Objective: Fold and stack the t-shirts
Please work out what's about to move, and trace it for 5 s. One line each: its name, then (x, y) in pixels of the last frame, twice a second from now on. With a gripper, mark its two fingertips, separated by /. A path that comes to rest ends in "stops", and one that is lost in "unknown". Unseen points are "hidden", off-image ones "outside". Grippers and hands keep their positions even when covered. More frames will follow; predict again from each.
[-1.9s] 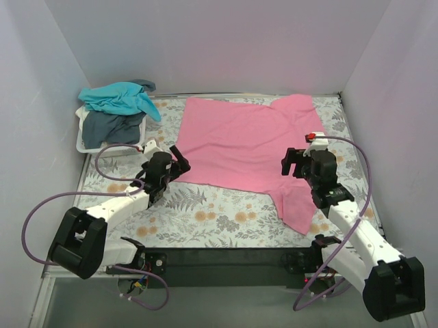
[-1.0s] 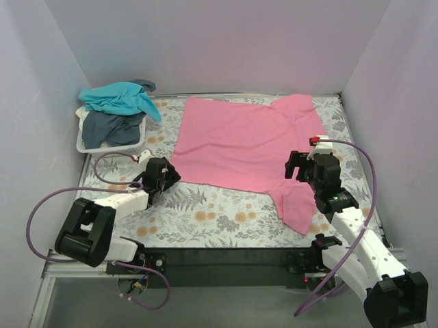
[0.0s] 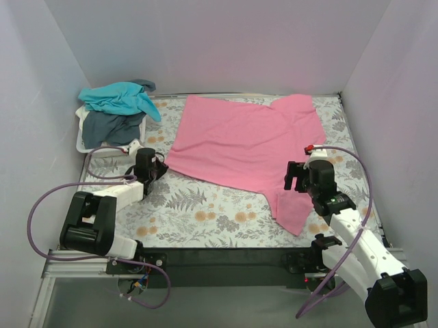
robot's left gripper: (163, 165)/(165, 164) (157, 162)/(158, 160) (158, 159)/(160, 158) (162, 157)/(163, 156) (163, 157)/(165, 156) (163, 157)/(165, 156) (164, 157)/(165, 156) (164, 157)/(165, 156) (165, 157)/(166, 156) (168, 158)/(169, 156) (169, 158)/(170, 157)
robot's right gripper: (286, 177)/(307, 177) (281, 184)/(301, 184) (273, 207)/(293, 207) (282, 217)/(300, 221) (285, 225)/(299, 228) (278, 226)/(289, 229) (277, 230)/(284, 231) (280, 216)/(282, 216) (299, 187)/(302, 187) (305, 185)/(307, 186) (294, 184)/(311, 186)

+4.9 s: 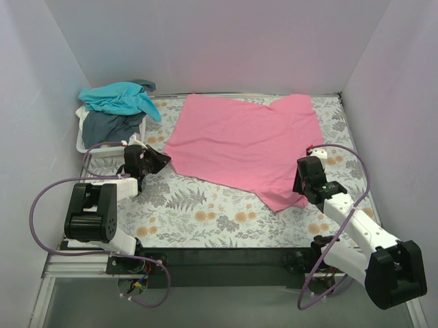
pink t-shirt: (251, 146) (251, 146) (251, 146) (251, 146) (251, 146) (251, 146) (251, 146) (251, 146) (251, 144) (250, 141) (250, 135)
robot's left gripper: (169, 158)/(170, 157) (169, 159)/(170, 158) (168, 159)/(170, 158) (168, 159)/(169, 158) (168, 159)/(170, 158) (168, 159)/(169, 158) (168, 159)/(170, 158) (168, 159)/(169, 158) (168, 156)/(169, 155) (169, 142)/(171, 141) (173, 132)/(174, 131)
robot's right gripper: (299, 184)/(309, 186) (269, 192)/(282, 191) (268, 203)/(279, 202) (278, 204)/(290, 205) (284, 201)/(296, 202) (287, 201)/(296, 203) (288, 200)/(293, 201) (289, 193)/(291, 194) (289, 186)/(291, 187) (290, 164)/(292, 164) (296, 139)/(297, 139)

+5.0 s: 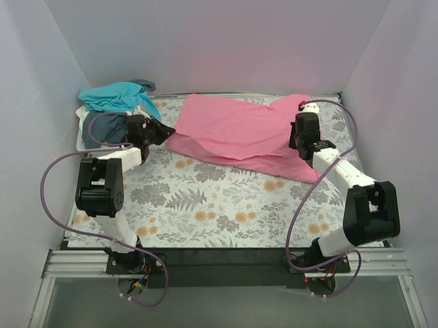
pink t-shirt: (250, 135) (250, 133) (250, 132) (250, 132) (250, 132) (250, 132) (250, 132) (248, 134) (244, 137) (240, 140) (240, 146)
robot's left gripper: (173, 131)/(175, 129) (176, 124)/(178, 122) (179, 118)/(180, 117) (181, 116)/(182, 114) (176, 116)/(189, 105) (183, 135)/(200, 128) (185, 132)/(201, 125) (180, 147)/(196, 138) (174, 159)/(190, 148) (173, 160)/(191, 149) (178, 158)/(195, 149)
robot's right gripper: (295, 139)/(297, 139) (298, 128)/(300, 128) (302, 125)/(303, 125) (302, 124)/(304, 124) (297, 117)/(308, 118) (292, 128)/(307, 130) (278, 153)/(292, 154) (276, 159)/(290, 159) (272, 164)/(286, 164) (273, 164)/(287, 164) (271, 167)/(284, 167)

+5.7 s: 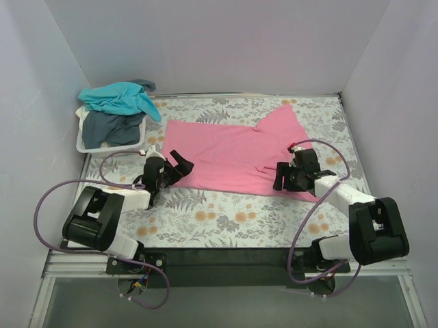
robot's left gripper: (177, 175)/(193, 165) (179, 181)/(197, 171) (177, 181)/(195, 171) (176, 181)/(195, 172) (175, 182)/(194, 172) (175, 183)/(194, 173) (175, 181)/(194, 172) (171, 150)/(192, 141) (160, 132)/(180, 124) (160, 127)/(177, 120) (162, 128)/(173, 124)
robot's right gripper: (274, 187)/(288, 187) (277, 164)/(290, 164) (278, 169)/(288, 170) (282, 169)/(288, 169) (281, 166)/(283, 166) (271, 145)/(274, 145) (264, 141)/(275, 141) (269, 153)/(281, 153) (272, 148)/(284, 147) (273, 152)/(285, 152) (274, 154)/(286, 154)

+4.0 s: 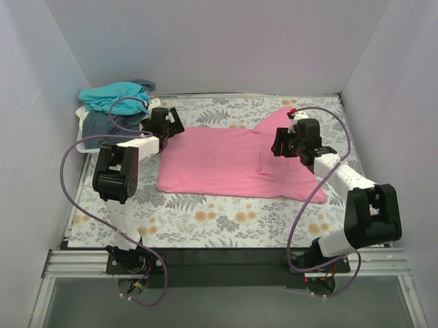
robot's left gripper: (159, 133)/(179, 125) (161, 127)/(177, 121) (162, 128)/(172, 124) (166, 128)/(168, 127) (167, 129)/(169, 128) (168, 130)/(170, 129) (169, 130)/(171, 129) (168, 129)/(170, 128) (168, 131)/(170, 130) (166, 136)/(168, 135) (163, 141)/(165, 140)
robot's right gripper: (272, 148)/(284, 147) (273, 152)/(285, 152) (274, 155)/(286, 154) (274, 155)/(286, 154) (275, 112)/(287, 112) (277, 109)/(289, 109) (276, 109)/(288, 109) (280, 110)/(283, 110) (283, 112)/(285, 112) (286, 131)/(287, 132) (288, 144)/(290, 144)

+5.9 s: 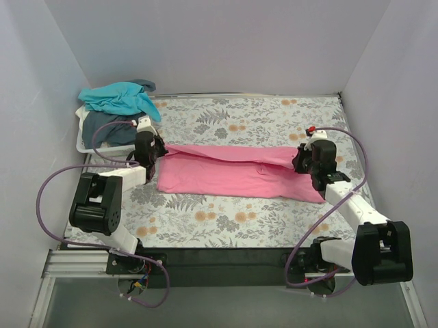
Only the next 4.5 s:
robot's left gripper: (161, 143)/(163, 142) (161, 149)/(164, 148) (149, 153)/(164, 147) (157, 153)/(166, 149) (158, 149)/(165, 146) (160, 152)/(165, 150) (162, 149)/(164, 148) (161, 145)/(168, 142) (155, 147)/(169, 141) (155, 144)/(170, 138)
robot's right gripper: (293, 160)/(295, 160) (296, 163)/(298, 164) (294, 170)/(304, 170) (292, 169)/(308, 170) (291, 169)/(307, 170) (291, 169)/(307, 169) (291, 168)/(307, 168) (290, 169)/(306, 169) (277, 166)/(292, 165) (274, 168)/(283, 167)

